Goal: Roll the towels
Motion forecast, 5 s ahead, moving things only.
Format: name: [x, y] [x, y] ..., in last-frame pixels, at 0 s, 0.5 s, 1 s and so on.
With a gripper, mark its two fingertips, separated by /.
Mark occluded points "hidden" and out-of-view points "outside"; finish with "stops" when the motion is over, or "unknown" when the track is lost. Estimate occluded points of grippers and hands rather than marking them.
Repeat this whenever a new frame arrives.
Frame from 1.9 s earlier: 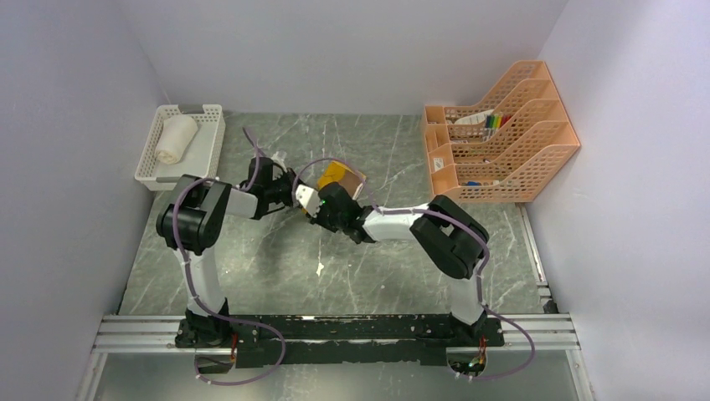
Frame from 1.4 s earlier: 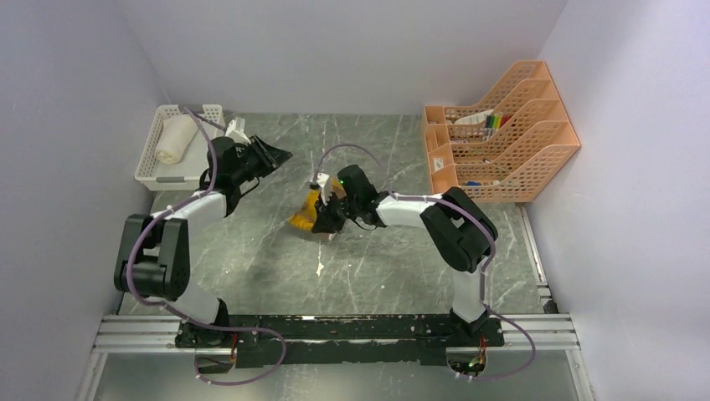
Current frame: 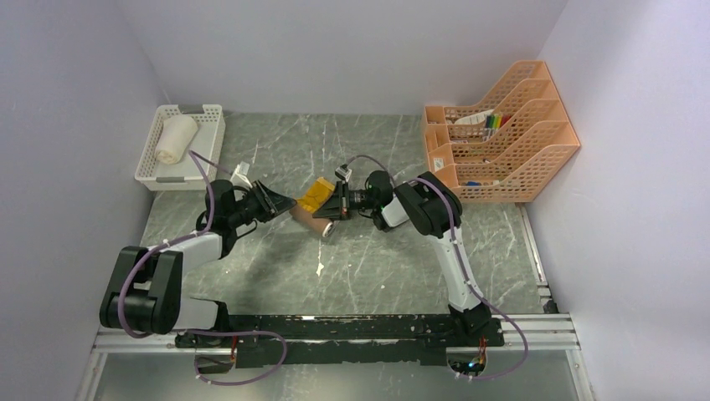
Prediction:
brown and yellow towel: [316, 208] [317, 208] [318, 208] [319, 207] [319, 207] [320, 207] [323, 205] [326, 202] [328, 199] [329, 196] [330, 193]
robot's left gripper: [292, 204]/[295, 201] [301, 215]/[304, 212] [307, 212]/[310, 210] [308, 208]/[311, 206] [309, 208]/[312, 205] [305, 198]/[308, 196] [293, 176]/[296, 173] [308, 195]/[311, 192] [319, 194]/[322, 191] [326, 185]/[329, 183] [328, 177]/[331, 175]
robot's right gripper: [313, 217]/[313, 217] [310, 222]/[310, 223] [309, 218]/[315, 216] [320, 217]/[330, 204] [309, 232]/[316, 218] [314, 224]/[317, 219] [323, 214]/[327, 213] [327, 211]/[331, 211] [331, 203]/[337, 202] [331, 186]/[343, 178] [325, 206]/[335, 194]

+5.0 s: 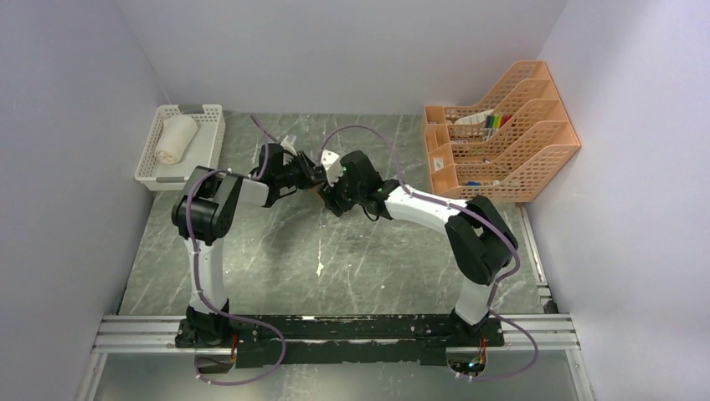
robot's left gripper: [328, 177]/[331, 175] [329, 173]/[332, 171] [329, 174]/[332, 171] [328, 174]/[332, 172] [328, 174]/[332, 172] [326, 177]/[329, 175] [320, 173]/[324, 171] [283, 140]/[287, 137] [316, 188]/[320, 186] [323, 191]/[333, 186] [322, 188]/[341, 180]
robot's right gripper: [325, 205]/[335, 194] [322, 208]/[330, 196] [319, 197]/[330, 182] [324, 191]/[336, 176] [325, 201]/[335, 188] [322, 198]/[330, 190] [329, 194]/[330, 193] [331, 195]/[332, 194] [339, 194]/[339, 194] stops

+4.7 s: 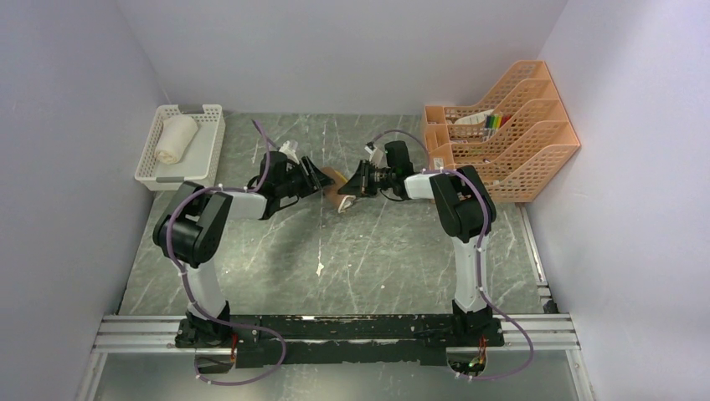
robot's right gripper: [340, 193]/[340, 193] [341, 193]/[341, 193] [339, 194]/[339, 194] [337, 196]/[337, 196] [343, 184]/[350, 183] [329, 197]/[342, 188] [326, 212]/[348, 196] [319, 203]/[342, 187] [324, 197]/[348, 186] [324, 199]/[346, 192] [319, 196]/[339, 190]

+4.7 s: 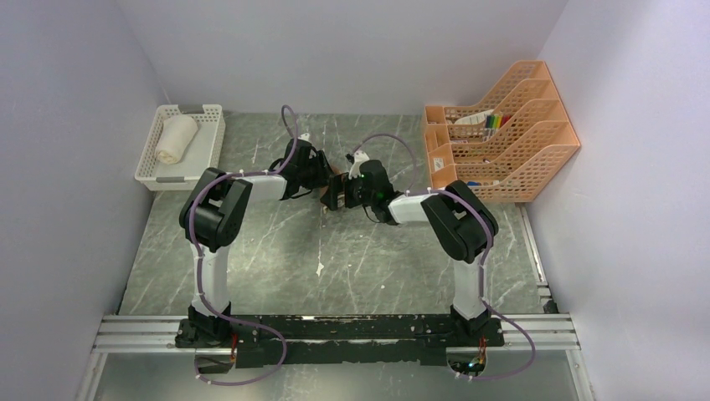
brown and yellow towel: [332, 189] [332, 189] [331, 189] [326, 193] [328, 181] [330, 168] [329, 165] [325, 169] [322, 174] [320, 179] [324, 180]
robot's left gripper: [323, 181]/[335, 177] [323, 181]/[336, 177] [320, 179]/[338, 174] [309, 180]/[330, 170] [298, 187]/[313, 171] [278, 171]/[288, 152] [310, 178]/[321, 158] [316, 178]/[329, 158] [315, 177]/[328, 156] [314, 176]/[327, 155] [307, 175]/[317, 154]
robot's right gripper: [322, 199]/[343, 193] [320, 197]/[338, 192] [329, 194]/[332, 193] [327, 199]/[330, 198] [327, 198]/[329, 197] [335, 180]/[338, 179] [333, 177]/[336, 175] [330, 177]/[333, 174] [322, 181]/[324, 178] [316, 184]/[319, 181] [326, 186]/[328, 184]

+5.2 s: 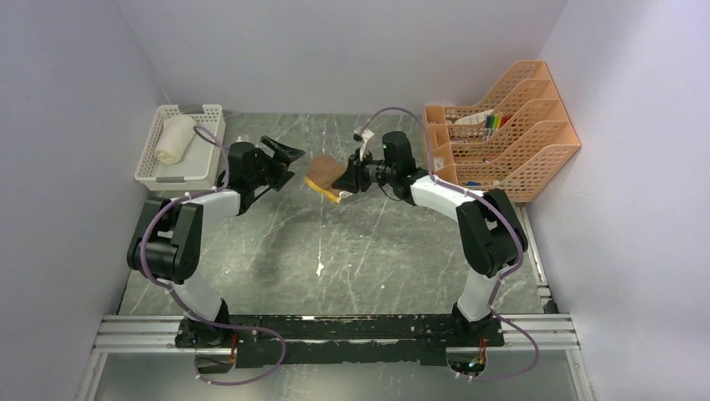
brown and yellow towel: [327, 178] [338, 171] [331, 172] [332, 173] [329, 176] [326, 178] [323, 181] [322, 183] hidden hidden [195, 136]
robot's left gripper: [292, 173]/[302, 152] [295, 167]/[307, 145] [310, 179]/[324, 156] [317, 180]/[327, 155] [318, 178]/[327, 152] [318, 177]/[327, 151] [316, 177]/[321, 164] [318, 168]/[320, 165] [254, 124]/[259, 122] [173, 92]/[179, 93] [196, 121]/[201, 122]
robot's right gripper: [334, 184]/[336, 182] [340, 178]/[343, 176] [338, 177]/[341, 174] [335, 179]/[338, 176] [332, 181]/[335, 178] [321, 188]/[323, 184] [322, 189]/[324, 187] [319, 193]/[329, 181] [354, 159]/[376, 145] [341, 180]/[362, 162] [342, 186]/[362, 169]

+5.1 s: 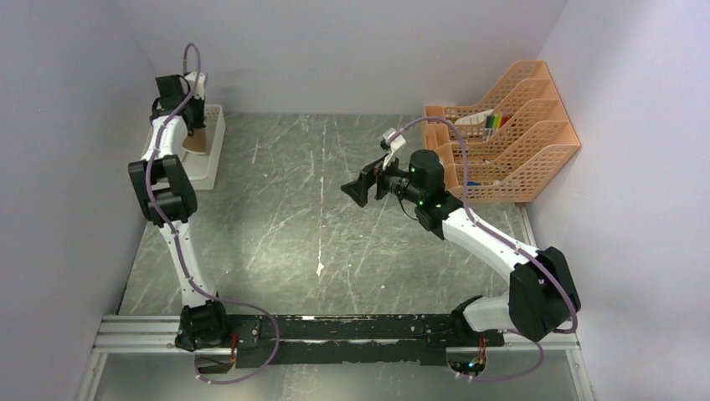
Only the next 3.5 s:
brown and yellow towel: [195, 136] [184, 128] [187, 115] [197, 137] [196, 141] [195, 145] [195, 144] hidden
robot's left gripper: [196, 119]/[201, 120] [192, 120]/[197, 120] [187, 97]/[191, 97] [199, 126]/[203, 125] [200, 136]/[204, 135] [192, 139]/[213, 137] [167, 100]/[197, 100] [215, 81]/[249, 86]
robot's right gripper: [342, 186]/[362, 169] [340, 190]/[359, 173] [337, 193]/[357, 175] [337, 193]/[356, 175] [335, 196]/[354, 178] [334, 198]/[353, 180] [333, 198]/[352, 180] [339, 195]/[360, 180]

